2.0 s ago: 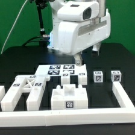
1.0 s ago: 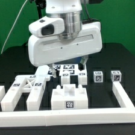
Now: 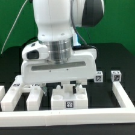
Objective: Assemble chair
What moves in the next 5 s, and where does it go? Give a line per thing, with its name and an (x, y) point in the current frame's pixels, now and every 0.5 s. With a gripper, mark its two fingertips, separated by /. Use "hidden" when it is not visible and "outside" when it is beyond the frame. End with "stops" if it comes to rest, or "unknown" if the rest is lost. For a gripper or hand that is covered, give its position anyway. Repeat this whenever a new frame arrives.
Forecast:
white chair seat: (69, 98) (74, 97) (79, 97) (83, 97) (100, 99) (104, 101) stops
gripper: (50, 96)/(72, 94) (54, 97)/(68, 96) (61, 96)/(62, 96) (62, 96)/(63, 96) (79, 100)/(80, 100) (85, 104)/(86, 104) (81, 104)/(89, 103) (73, 105)/(97, 103) (73, 104)/(97, 102) (73, 78)/(95, 76) (74, 73)/(95, 72)

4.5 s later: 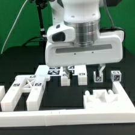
white chair leg: (82, 78) (82, 78) (82, 78) (82, 78) (83, 78) (84, 77) (84, 75) (88, 67) (95, 62) (101, 65) (110, 70)
gripper: (73, 78)/(95, 76) (74, 73)/(95, 72) (73, 68)/(93, 67) (75, 74)/(94, 74) (75, 77)/(94, 77) (81, 77)/(89, 77) (80, 76)/(89, 75) (84, 61)/(93, 60) (88, 58)/(98, 57) (92, 57)/(102, 56) (110, 62)/(121, 60)

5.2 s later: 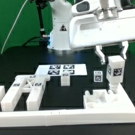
white chair leg: (115, 72) (121, 81) (120, 87) (119, 93) (118, 93) (118, 93) (117, 93) (117, 93) (120, 93) (119, 93) (117, 93)
gripper: (108, 63)/(119, 61) (113, 72)/(124, 70) (112, 79)/(123, 78) (111, 85)/(122, 83) (106, 86)/(127, 83) (104, 86)/(129, 83) (107, 86)/(132, 82) (108, 87)/(133, 82) (114, 87)/(129, 84) (113, 87)/(125, 87) (115, 86)/(124, 89)

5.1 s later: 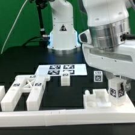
white chair leg: (117, 93) (118, 93) (119, 93) (119, 93) (119, 93) (118, 94) (119, 94) (119, 94) (120, 93) (121, 93) (120, 94)
gripper: (115, 86)/(124, 89) (105, 88)/(129, 89) (104, 90)/(130, 85) (112, 91)/(127, 87) (112, 90)/(124, 89) (112, 88)/(119, 91) (110, 86)/(128, 92) (103, 89)/(130, 89) (112, 89)/outside (116, 88)/(129, 88) (117, 88)/(126, 91)

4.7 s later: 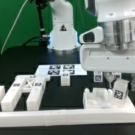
white chair leg: (120, 94) (119, 94) (119, 94) (119, 94) (119, 94) (119, 94) (120, 93) (119, 93) (117, 94) stops
gripper: (117, 88)/(129, 89) (117, 88)/(124, 91) (111, 87)/(132, 92) (104, 90)/(130, 88) (111, 92)/(133, 89) (113, 91)/(125, 91) (119, 88)/(126, 91) (123, 87)/(125, 92) (121, 85)/(127, 95) (115, 73)/(122, 80) (108, 72)/(119, 78)

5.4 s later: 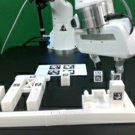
white chair leg: (65, 78) (65, 78) (65, 78) (65, 78) (65, 78) (65, 78) (65, 78) (66, 78) (68, 77) (68, 73) (69, 70)
gripper: (101, 69)/(118, 72) (97, 71)/(119, 72) (63, 80)/(85, 77) (59, 81)/(81, 78) (56, 77)/(76, 74) (58, 77)/(78, 74) (59, 79)/(78, 77) (59, 78)/(77, 77) (64, 78)/(72, 78) (64, 78)/(72, 78) (66, 68)/(75, 67)

